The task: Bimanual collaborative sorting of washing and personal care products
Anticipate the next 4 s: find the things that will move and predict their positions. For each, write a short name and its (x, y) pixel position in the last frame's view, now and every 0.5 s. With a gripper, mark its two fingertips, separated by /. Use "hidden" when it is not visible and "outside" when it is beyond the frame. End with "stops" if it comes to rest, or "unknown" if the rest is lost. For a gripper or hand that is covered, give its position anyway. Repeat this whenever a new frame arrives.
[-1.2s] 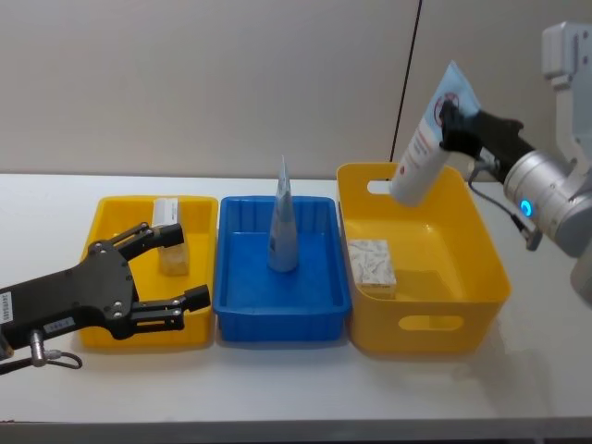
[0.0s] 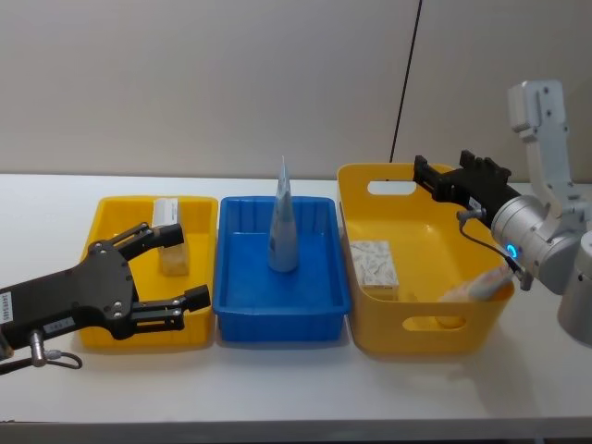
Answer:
white and light blue refill pouch: (467, 297) (447, 303) (427, 309) hidden hidden hidden hidden hidden (427, 309)
robot's right gripper: (420, 159)/(462, 152) (402, 165)/(458, 155) (370, 178)/(421, 163) (333, 210)/(380, 186) (298, 258)/(338, 222) (274, 303)/(308, 255) (268, 318)/(301, 267) (266, 322)/(298, 270) unknown

